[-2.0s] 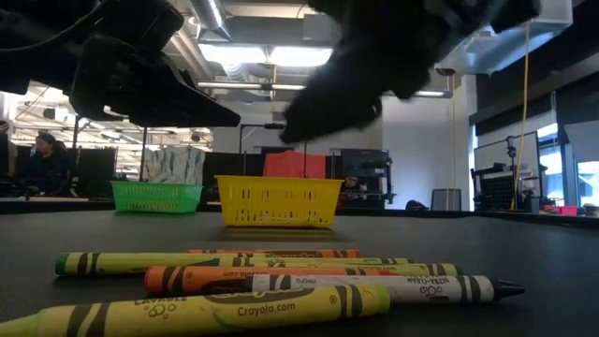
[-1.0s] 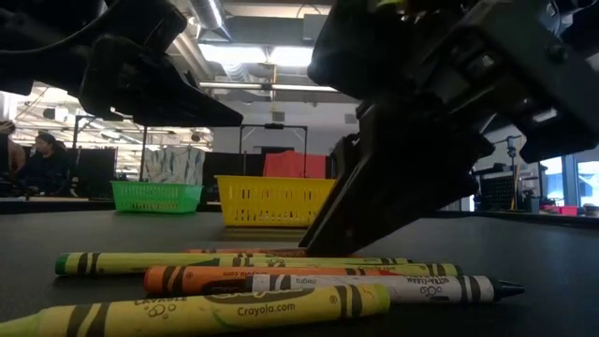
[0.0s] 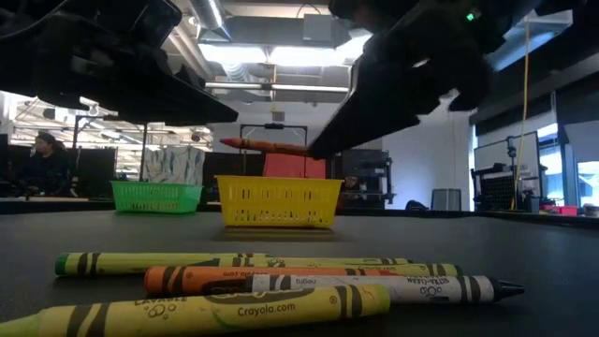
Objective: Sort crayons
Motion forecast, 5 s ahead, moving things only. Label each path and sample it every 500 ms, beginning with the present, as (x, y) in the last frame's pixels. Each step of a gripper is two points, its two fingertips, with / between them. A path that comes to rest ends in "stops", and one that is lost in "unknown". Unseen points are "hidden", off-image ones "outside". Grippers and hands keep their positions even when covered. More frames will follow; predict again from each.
red crayon with orange wrapper: (275, 148) (239, 102) (242, 105) (244, 129) hidden hidden (173, 152) (165, 161) hidden hidden hidden
left gripper: (236, 116)/(202, 84) (237, 117)/(203, 84) (236, 98)/(210, 75) (235, 125)/(230, 121) (213, 125)/(207, 122) (183, 113)/(176, 112) (173, 149)/(166, 149) (167, 155)/(160, 154) (182, 154)/(171, 149) (189, 133)/(168, 135) (185, 95)/(166, 122)
right gripper: (314, 156)/(309, 150) (283, 118)/(276, 112) (283, 122)/(275, 115) (318, 121)/(310, 112) (352, 143)/(344, 133) (368, 172)/(360, 164) (367, 172)/(359, 163) (363, 166)/(355, 158) (361, 163)/(353, 155) (359, 161)/(352, 154) (350, 148)/(341, 139)

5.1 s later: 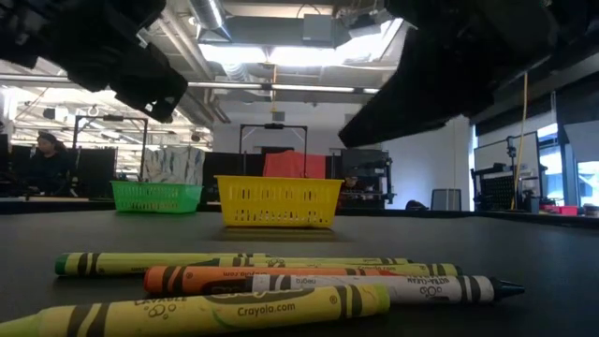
green crayon: (170, 264) (170, 264) (171, 262) (172, 265) (182, 226) (198, 157) (214, 88) (222, 65) (230, 91) (369, 86) hidden
green crayon: (301, 267) (301, 267) (301, 267) (296, 275) (296, 286) (304, 296) (311, 306) stops
green crayon: (344, 275) (344, 275) (344, 275) (340, 281) (349, 290) (368, 300) (387, 309) stops
red crayon with orange wrapper: (276, 281) (276, 281) (276, 281) (271, 293) (286, 307) (318, 318) (349, 330) stops
black crayon with grey wrapper: (385, 289) (385, 289) (385, 289) (385, 296) (410, 307) (451, 318) (493, 330) stops
yellow-green crayon: (192, 314) (192, 314) (192, 314) (209, 325) hidden hidden hidden hidden hidden hidden hidden
left gripper: (184, 88)/(167, 120) (136, 152)/(141, 155) (117, 235)/(141, 220) (119, 277)/(139, 258) (140, 236)/(150, 221) (175, 165)/(177, 155) (209, 94)/(204, 89) (225, 67)/(221, 62) (212, 88)/(208, 73) (202, 79)/(198, 72) (201, 83)/(197, 77)
right gripper: (347, 145)/(339, 136) (337, 130)/(329, 116) (329, 141)/(320, 123) (327, 159)/(316, 141) (311, 146)/(298, 124) (286, 117)/(268, 88) (260, 89)/(237, 52) (236, 61)/(227, 42) (240, 84)/(235, 71) (380, 78)/(374, 66) outside

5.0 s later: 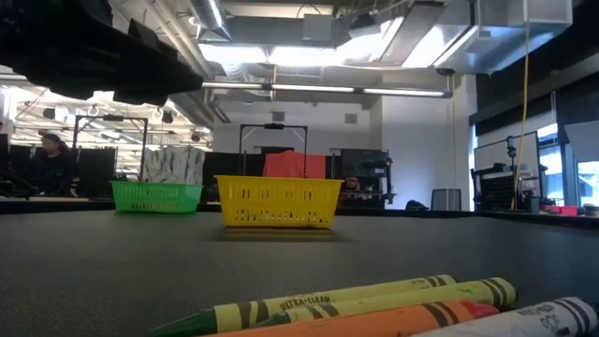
green crayon: (310, 306) (310, 306) (310, 306) (310, 306) (310, 306) (310, 306) (308, 300) (296, 276) (317, 199) (529, 87) hidden
right gripper: outside outside outside outside (366, 183)/(355, 167) (377, 266)/(361, 250) (406, 283)/(370, 269) (381, 280)/(363, 262) (399, 209)/(387, 195) outside outside

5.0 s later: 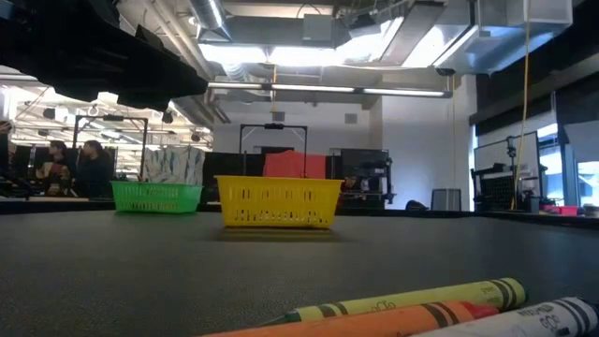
green crayon: (395, 308) (395, 308) (395, 308) (395, 308) (395, 308) (395, 308) (398, 308) (403, 308) (414, 301) (393, 282) (372, 241)
black crayon with grey wrapper: (496, 330) (496, 330) (496, 330) (496, 330) (496, 330) (496, 330) (496, 330) (498, 331) (495, 330) (482, 326) (484, 327)
right gripper: outside outside outside outside outside (440, 146)/(427, 134) (460, 220)/(423, 206) (481, 282)/(423, 266) (488, 291)/(431, 271) (461, 288)/(424, 264) (459, 254)/(439, 235)

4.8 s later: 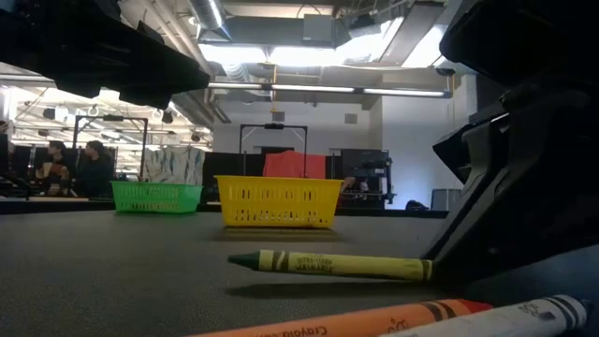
green crayon: (354, 267) (399, 202) (445, 137) (573, 54) hidden hidden hidden hidden hidden hidden hidden
left gripper: (208, 83)/(204, 77) (208, 83)/(204, 77) (208, 83)/(204, 77) (208, 83)/(204, 77) (208, 83)/(204, 76) (208, 80)/(203, 69) (209, 75)/(200, 57) stops
right gripper: (444, 282)/(423, 262) (482, 211)/(464, 193) (520, 141)/(504, 125) outside outside outside outside outside outside outside outside

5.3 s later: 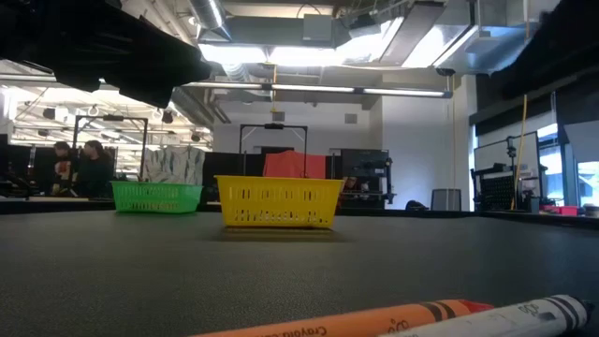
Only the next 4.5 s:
red crayon with orange wrapper: (341, 329) (341, 329) (341, 329) (341, 329) (338, 329) (250, 276) (230, 255) (210, 234) (204, 228) (202, 226)
black crayon with grey wrapper: (484, 327) (484, 327) (484, 327) (484, 327) (481, 327) (402, 310) (381, 278) (360, 245) (332, 203) (303, 157)
left gripper: (210, 73)/(199, 52) (210, 73)/(199, 52) (210, 73)/(199, 52) (210, 73)/(199, 52) (212, 73)/(201, 52) (219, 71)/(208, 51) (203, 132)/(199, 118) (187, 193)/(191, 185) (180, 215)/(186, 208) (176, 227)/(183, 221)
right gripper: (505, 95)/(492, 81) (468, 141)/(456, 126) (430, 186)/(419, 172) (597, 257)/(535, 242) (597, 314)/(492, 295) (524, 320)/(485, 290) (496, 292)/(463, 266) (468, 264)/(441, 241) (428, 222)/(409, 203) (386, 176)/(374, 161)

